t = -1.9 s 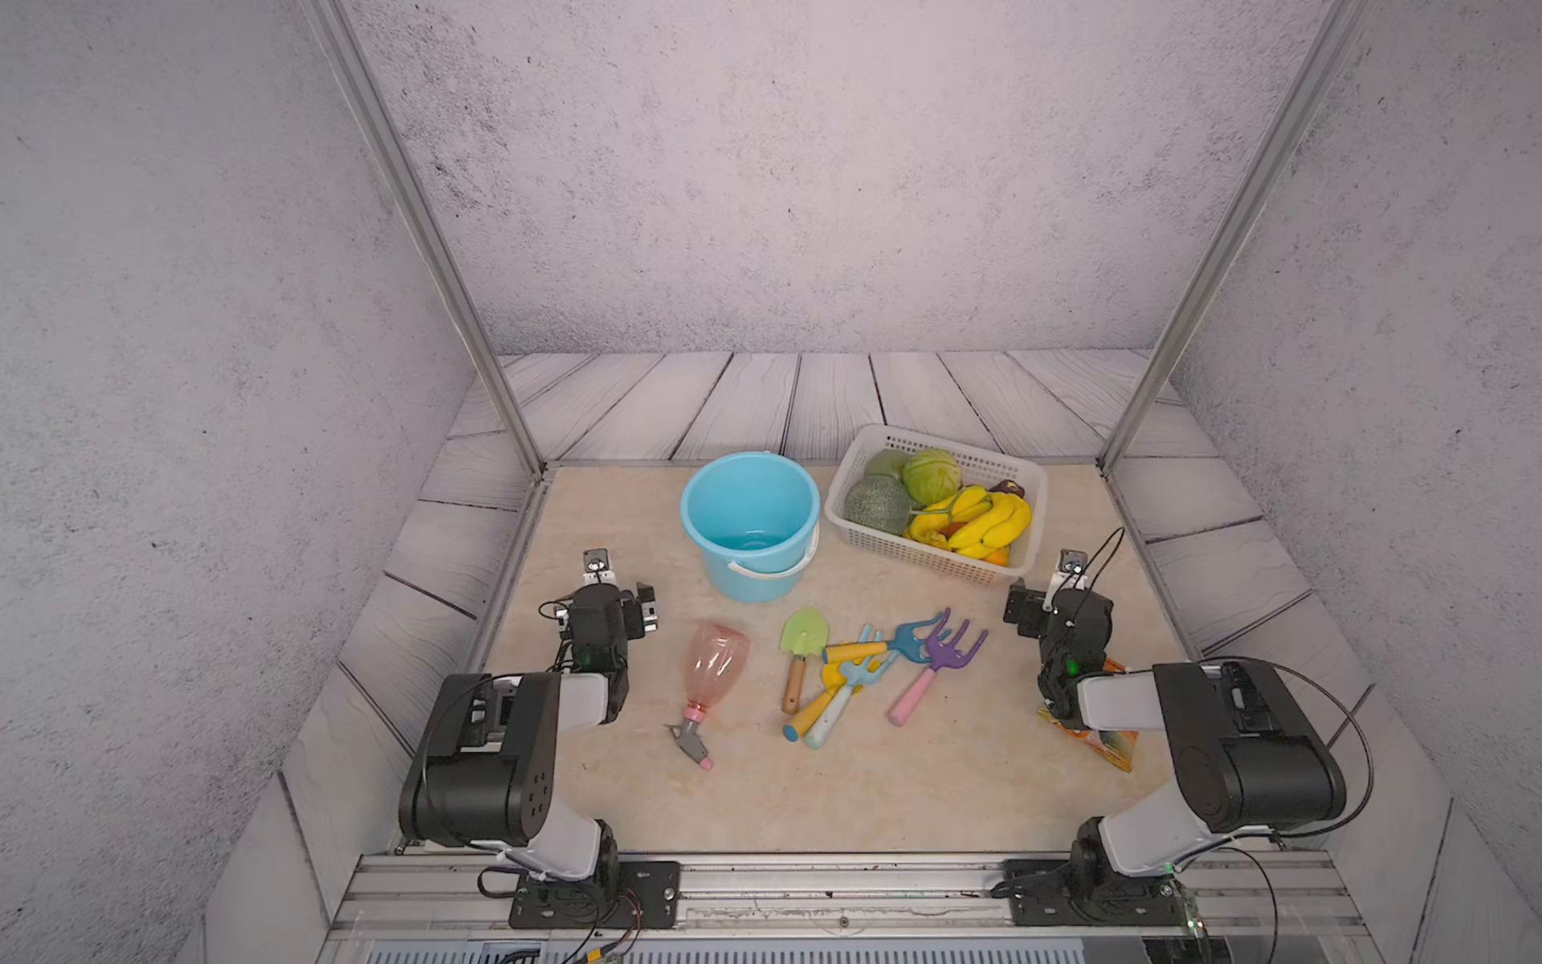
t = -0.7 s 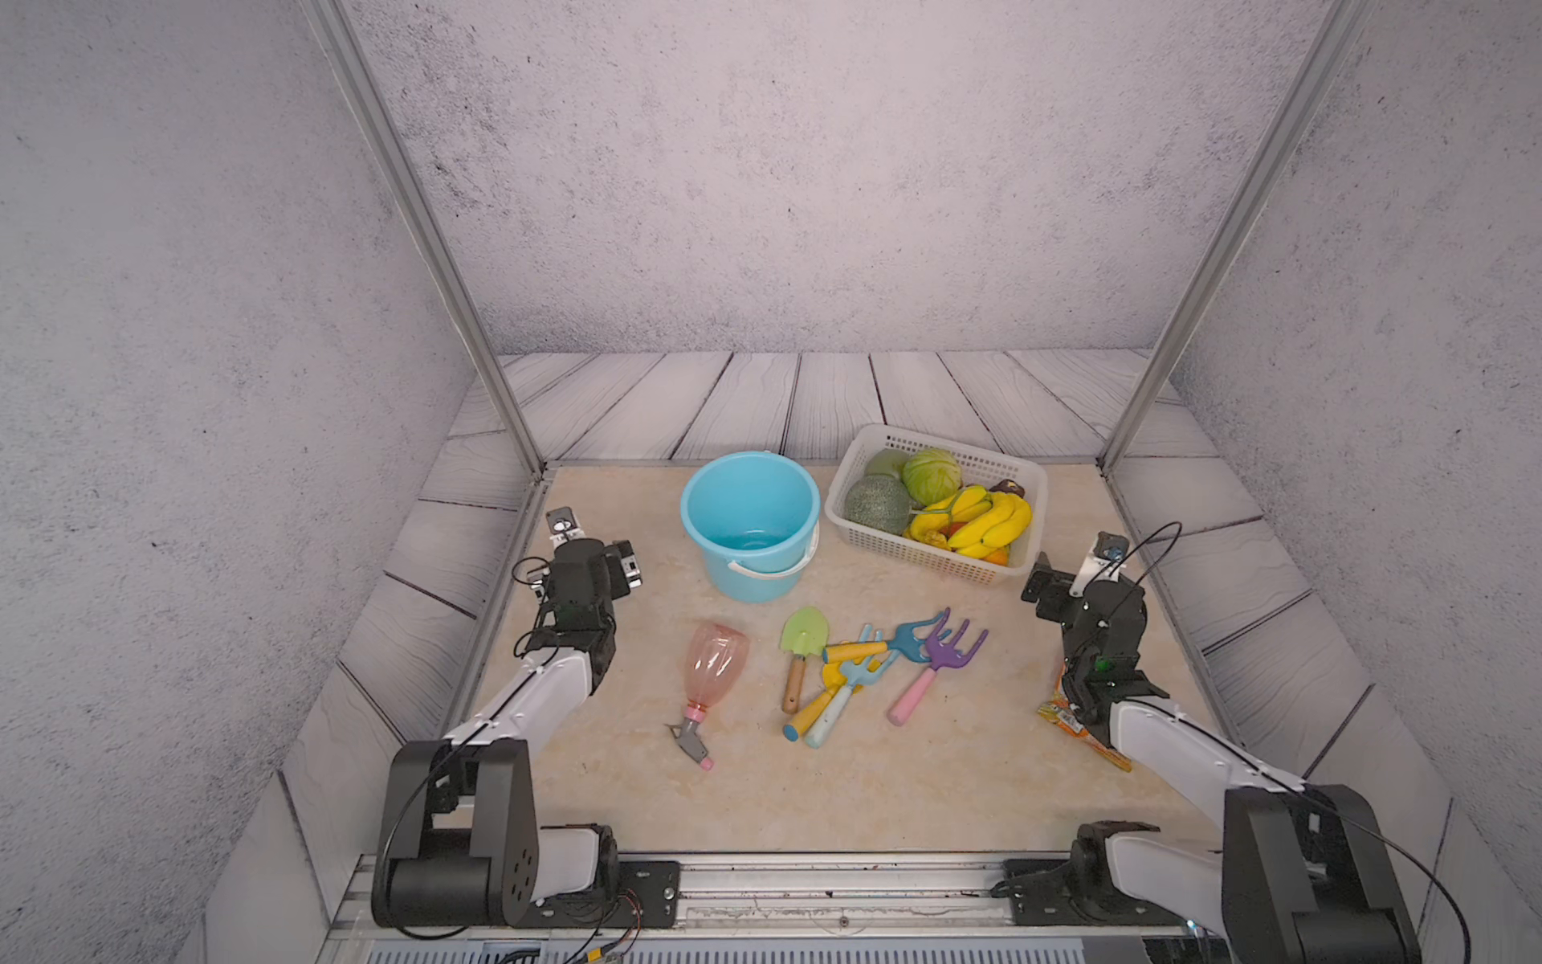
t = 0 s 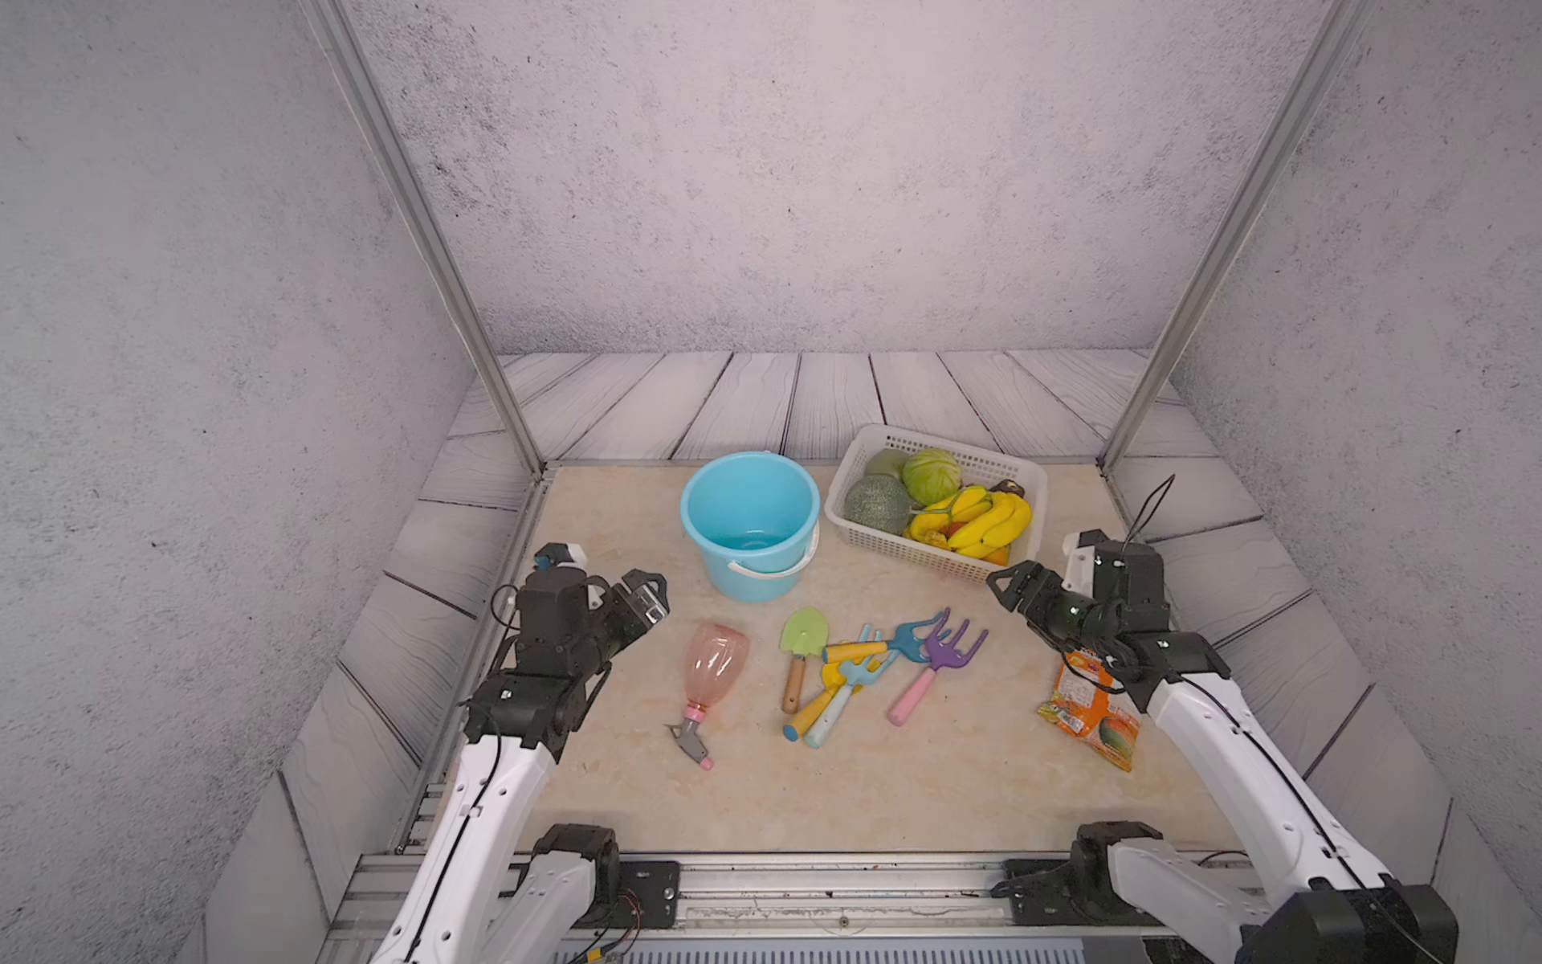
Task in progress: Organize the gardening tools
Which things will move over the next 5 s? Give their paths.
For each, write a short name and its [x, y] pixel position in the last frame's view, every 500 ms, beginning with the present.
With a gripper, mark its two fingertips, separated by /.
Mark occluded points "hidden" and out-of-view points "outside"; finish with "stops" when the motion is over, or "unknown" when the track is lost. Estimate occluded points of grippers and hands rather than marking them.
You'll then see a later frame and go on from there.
robot's left gripper: [621, 611]/[663, 580] [734, 674]/[774, 671] [833, 660]/[879, 674] [887, 669]/[922, 686] [891, 682]/[923, 699] [905, 682]/[930, 696] [912, 690]/[925, 697] [907, 670]/[921, 678] [907, 687]/[922, 696] stops
robot's right gripper: [988, 577]/[1019, 604] [963, 654]/[995, 676] [970, 674]/[1003, 696] [983, 685]/[1018, 709] [985, 688]/[1019, 713] [985, 686]/[1018, 711] [985, 686]/[1018, 710] [971, 677]/[1002, 697] [947, 645]/[966, 657] [942, 647]/[944, 648] [941, 647]/[943, 648]

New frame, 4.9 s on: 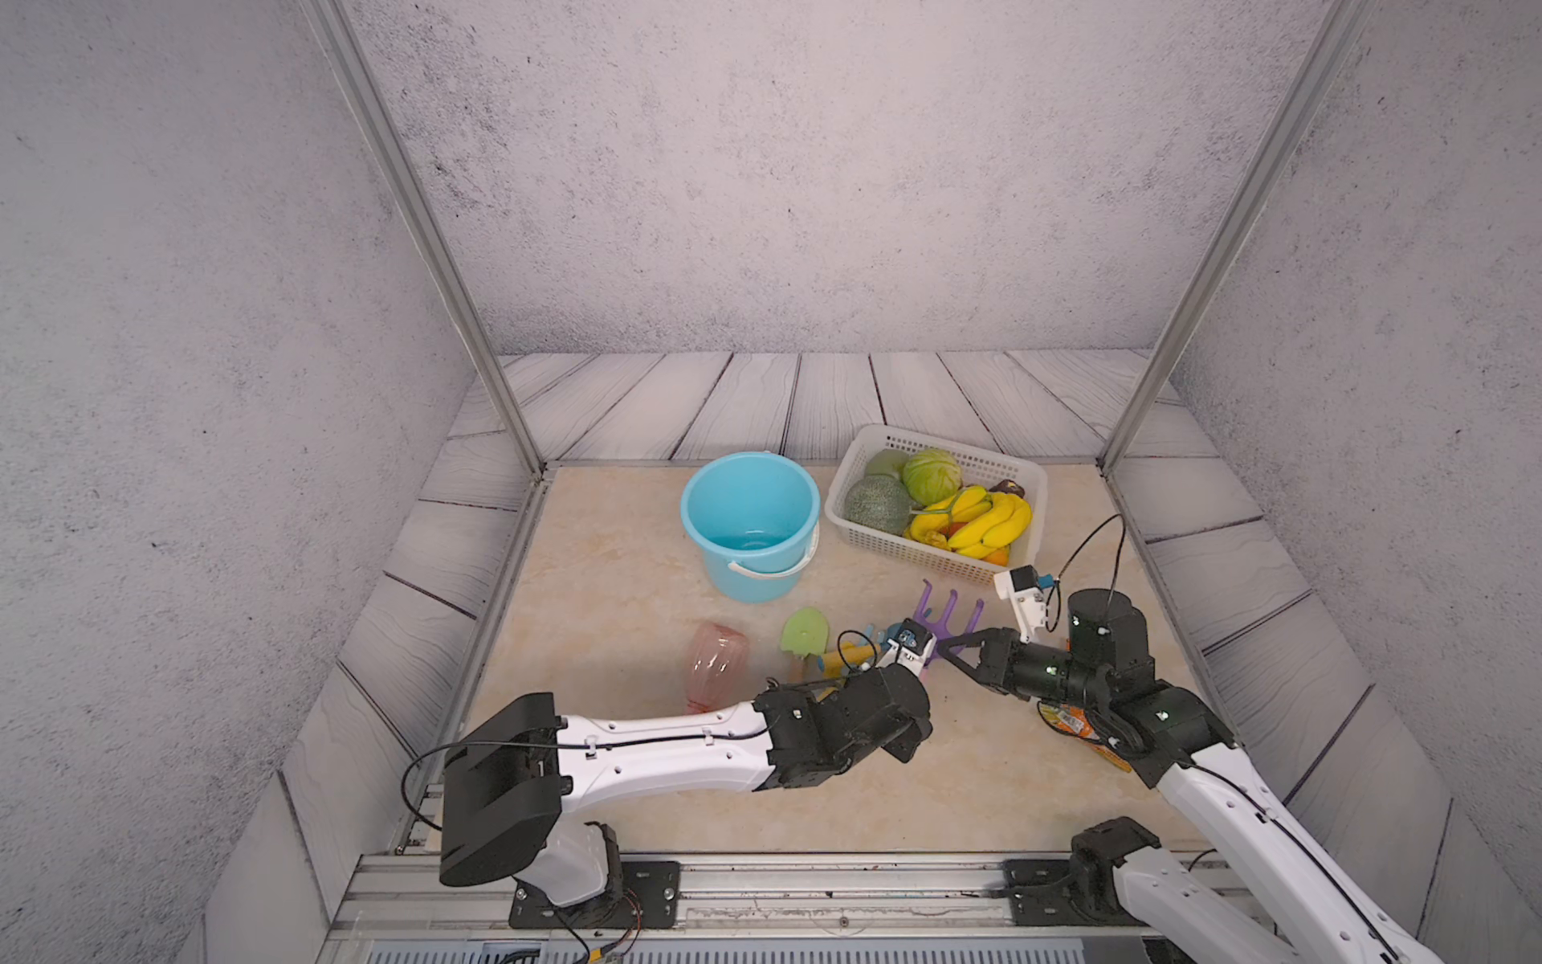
purple fork with pink handle: [932, 646] [934, 647] [935, 648] [936, 647] [919, 632] [848, 562] [771, 445] [773, 468] hidden hidden hidden
robot's left gripper: [907, 685]/[924, 697] [904, 665]/[932, 682] [920, 670]/[941, 684] [924, 669]/[937, 677] [921, 663]/[934, 670] [838, 579]/[852, 582] [760, 461]/[773, 460] [763, 485]/[775, 486] [758, 510]/[769, 510] [745, 504]/[774, 506] [742, 491]/[782, 492]
robot's right gripper: [939, 646]/[941, 648] [940, 650]/[942, 651] [940, 647]/[941, 648] [941, 647]/[943, 648] [935, 646]/[949, 652] [937, 648]/[957, 656] [929, 662]/[951, 671] stops

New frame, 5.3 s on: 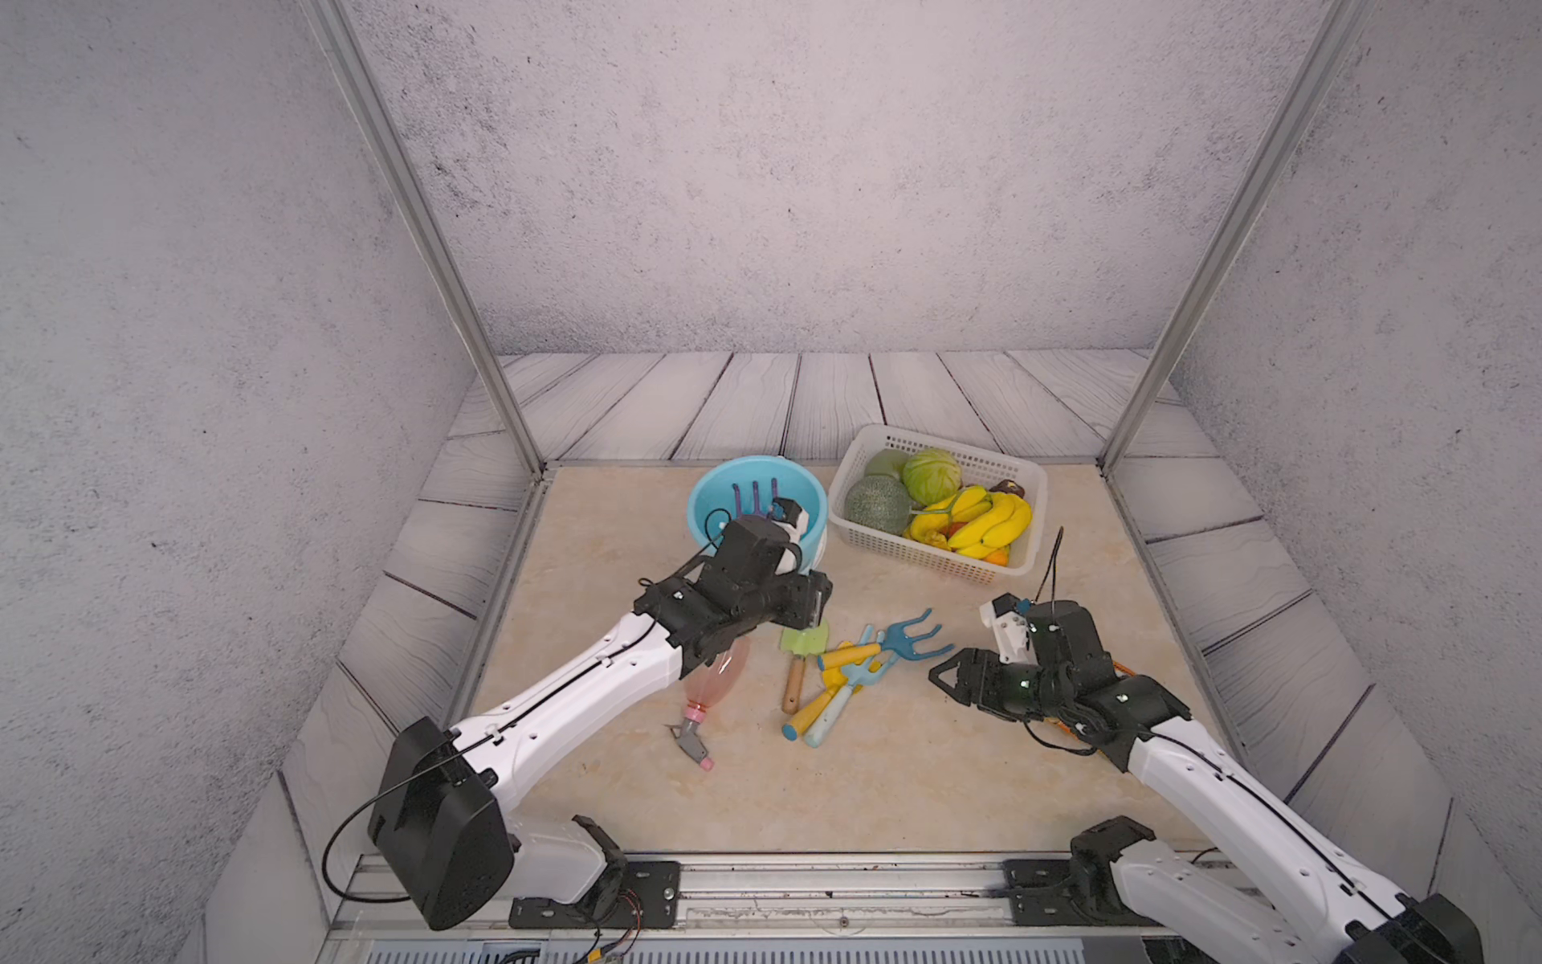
teal fork with yellow handle: [884, 643] [885, 643] [891, 643] [890, 643] [883, 641] [881, 624] [873, 581] [819, 507] [774, 453] [779, 462] [773, 475]
robot's left gripper: [789, 577]/[830, 587] [830, 654]/[869, 674] [862, 630]/[894, 651] [854, 634]/[880, 652] [860, 648]/[877, 662] [865, 646]/[876, 654] [868, 604]/[880, 612] [798, 523]/[812, 527] [768, 468]/[782, 469] [770, 475]/[782, 477] [766, 495]/[778, 496]
robot's right gripper: [929, 674]/[955, 685] [938, 690]/[963, 702] [947, 697]/[974, 709] [948, 699]/[975, 711] [947, 700]/[975, 712] [947, 700]/[974, 712] [948, 697]/[975, 709] [936, 672]/[962, 682] stops

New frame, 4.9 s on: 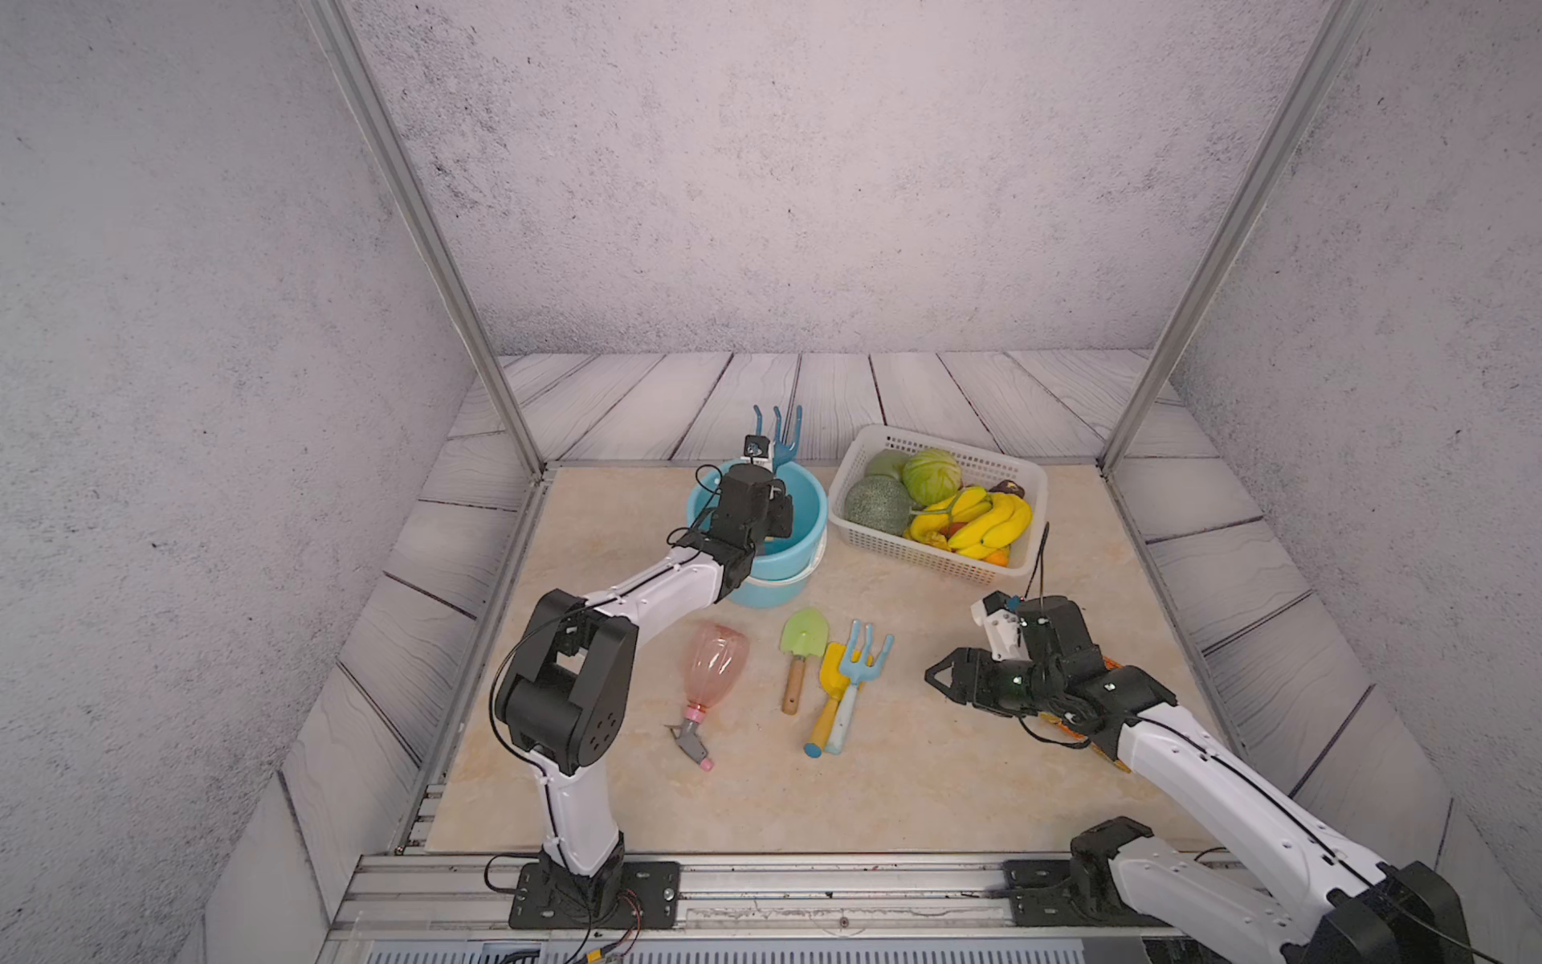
teal fork with yellow handle: [773, 472] [773, 482] hidden [761, 513] stops
robot's left gripper: [766, 488]/[779, 489] [766, 497]/[778, 498] [756, 497]/[782, 500] [731, 487]/[773, 488] [767, 600]/[809, 605] [803, 677]/[833, 685] [837, 676]/[864, 686] [836, 683]/[862, 694] [840, 687]/[862, 697] stops
robot's right gripper: [925, 674]/[951, 683] [925, 673]/[951, 683] [925, 675]/[951, 684] [927, 677]/[955, 687] [936, 681]/[967, 693] [936, 684]/[966, 697] [936, 690]/[965, 703] stops

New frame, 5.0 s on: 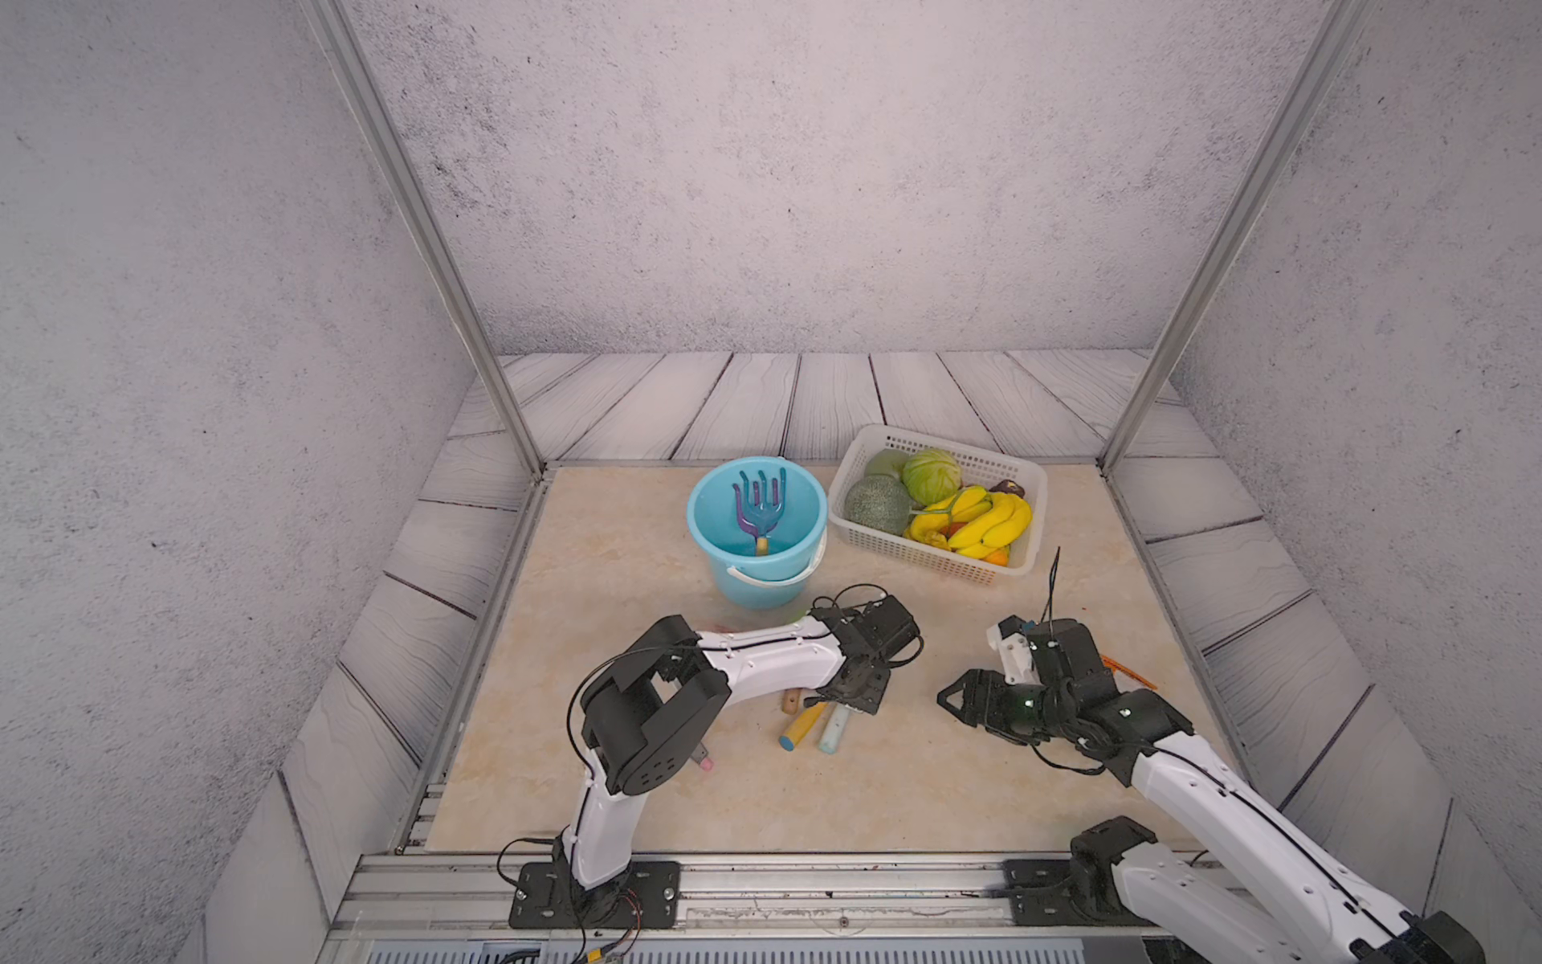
light blue fork with pale handle: [853, 682] [846, 648] [840, 613] [829, 576] [771, 501] [771, 458] [776, 460] [776, 484] hidden [761, 518] [761, 518]
robot's left gripper: [848, 689]/[859, 694] [855, 678]/[867, 683] [864, 644]/[876, 648] [822, 579]/[835, 582] [765, 508]/[778, 509] [766, 463]/[778, 462] [772, 466]/[784, 466] [772, 494]/[783, 494] [770, 505]/[786, 506] [746, 485]/[782, 486] [745, 543]/[784, 547]
robot's right gripper: [937, 697]/[965, 710] [938, 696]/[966, 710] [936, 678]/[965, 691] [923, 648]/[953, 659] [916, 646]/[946, 657] [912, 659]/[941, 670] stops

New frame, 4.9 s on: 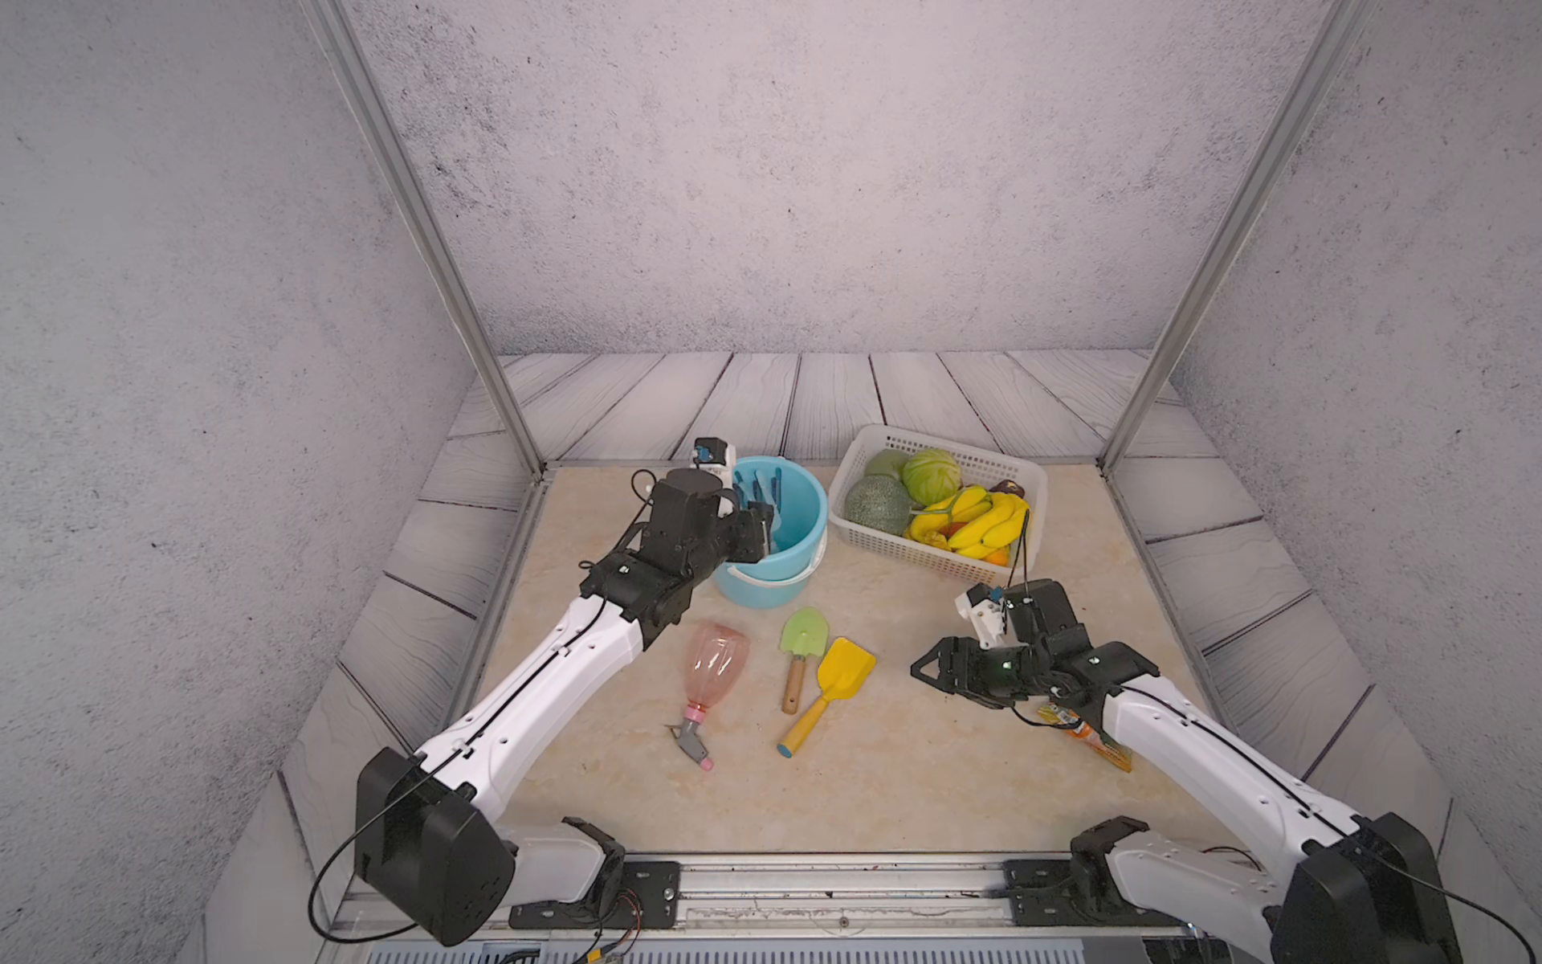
yellow shovel: [829, 692] [829, 692] [829, 692] [829, 692] [830, 693] [834, 696] [851, 677] [882, 675] [893, 678] [901, 684] [890, 678]
robot's left gripper: [734, 510]/[773, 511] [777, 639]/[815, 650] [798, 698]/[828, 712] [803, 703]/[827, 717] [808, 708]/[828, 720] [816, 713]/[827, 720] [833, 694]/[845, 701] [868, 696]/[880, 704] [882, 697]/[894, 706] [881, 695]/[903, 711] [882, 694]/[893, 702]
robot's right gripper: [911, 668]/[940, 680] [917, 680]/[945, 693] [917, 690]/[945, 704] [916, 690]/[944, 704] [916, 690]/[944, 704] [916, 691]/[944, 705] [914, 691]/[942, 705] [900, 656]/[922, 667] [909, 659]/[912, 661] [910, 667]/[913, 669] [905, 668]/[924, 673]

